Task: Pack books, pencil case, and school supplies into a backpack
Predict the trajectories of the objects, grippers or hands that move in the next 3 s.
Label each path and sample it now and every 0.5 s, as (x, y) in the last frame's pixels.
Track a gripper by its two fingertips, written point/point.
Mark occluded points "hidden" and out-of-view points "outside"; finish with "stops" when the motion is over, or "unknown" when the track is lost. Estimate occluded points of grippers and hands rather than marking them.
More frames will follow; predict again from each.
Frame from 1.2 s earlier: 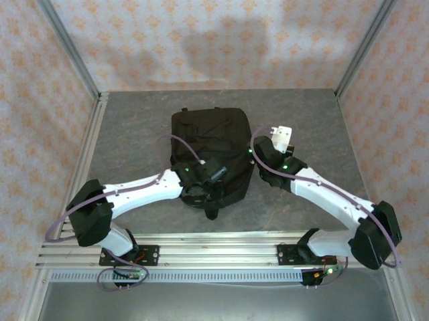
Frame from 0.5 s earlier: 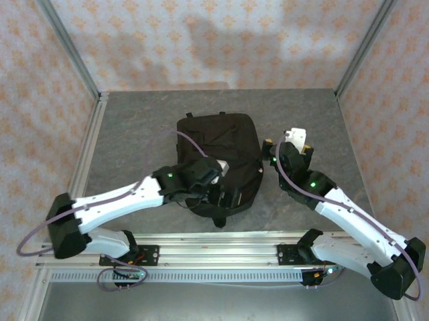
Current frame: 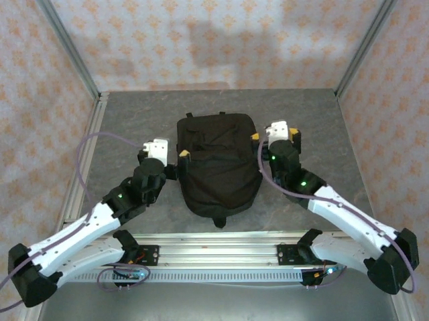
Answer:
robot's left gripper: (159, 149)/(186, 154) (123, 156)/(148, 153) (133, 153)/(156, 152) (133, 151)/(156, 150) (136, 151)/(159, 151) stops
robot's right gripper: (252, 138)/(279, 128) (282, 145)/(306, 142) (285, 145)/(308, 142) (281, 154)/(303, 153) (282, 149)/(304, 148) stops

